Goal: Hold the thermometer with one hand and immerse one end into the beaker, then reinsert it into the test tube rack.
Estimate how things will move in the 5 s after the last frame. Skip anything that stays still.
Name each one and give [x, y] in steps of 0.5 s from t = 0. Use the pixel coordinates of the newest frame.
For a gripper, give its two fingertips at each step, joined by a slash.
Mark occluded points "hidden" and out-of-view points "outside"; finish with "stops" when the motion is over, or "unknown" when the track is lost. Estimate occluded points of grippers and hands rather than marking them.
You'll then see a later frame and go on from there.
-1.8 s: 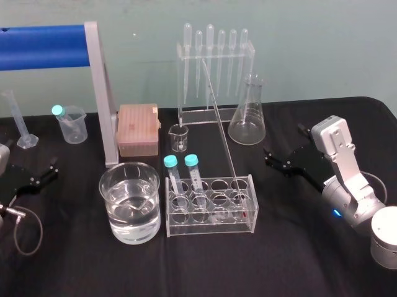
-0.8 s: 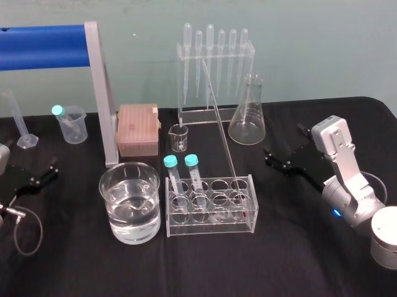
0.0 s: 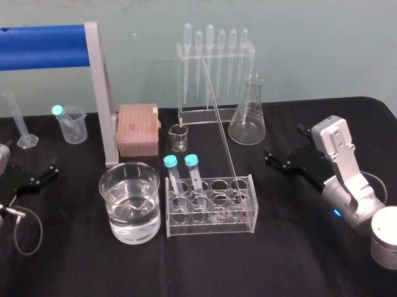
robot's right gripper: [265, 146]/[297, 127] [271, 134]/[304, 117] [272, 68]/[310, 54] [234, 55]/[271, 43] [205, 77]/[239, 67] [193, 92]/[226, 83] [188, 99]/[220, 91] [188, 100]/[219, 92] [188, 100]/[218, 92] [194, 98]/[212, 93] [203, 97]/[207, 96]

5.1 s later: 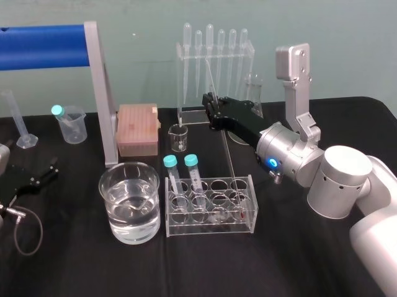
glass thermometer with red bulb: [225, 138] [225, 130] [231, 101] [221, 63] [190, 45] [154, 59] [134, 83] [122, 103] [120, 115] [118, 127] [117, 132]
robot's right gripper: [204, 97]/[207, 96] [204, 97]/[207, 96] [217, 58]/[219, 57] outside outside [135, 3]/[138, 2] [113, 35]/[115, 33] [96, 66]/[98, 64] [90, 84]/[92, 82] [91, 95]/[93, 93] [91, 97]/[93, 95]

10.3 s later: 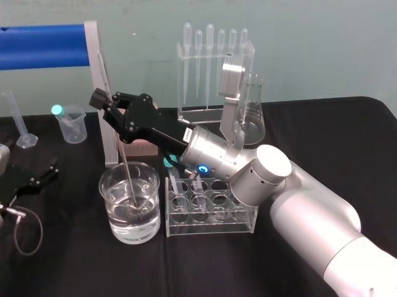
glass thermometer with red bulb: [117, 132] [116, 132] [117, 114] [146, 79] [218, 68] [260, 73] [256, 96] [248, 110] [245, 123] [241, 131] [239, 134]
robot's right gripper: [91, 96]/[93, 94] [91, 96]/[93, 94] [88, 87]/[90, 85] [114, 10]/[115, 8] outside [256, 33]/[258, 31] [242, 59]/[244, 57] [236, 72]/[237, 71] [233, 85]/[235, 84] [228, 92]/[230, 91] [225, 96]/[227, 94]

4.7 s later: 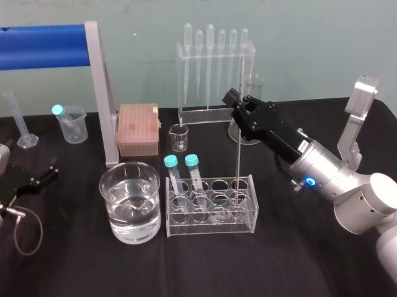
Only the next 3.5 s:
glass thermometer with red bulb: [239, 134] [239, 134] [236, 135] [230, 137] [225, 138] stops
robot's right gripper: [226, 94]/[228, 93] [225, 96]/[226, 95] [225, 96]/[227, 95] [220, 97]/[228, 90] [214, 100]/[232, 87] [213, 101]/[235, 85] [265, 94]/[299, 81] [265, 142]/[297, 129]

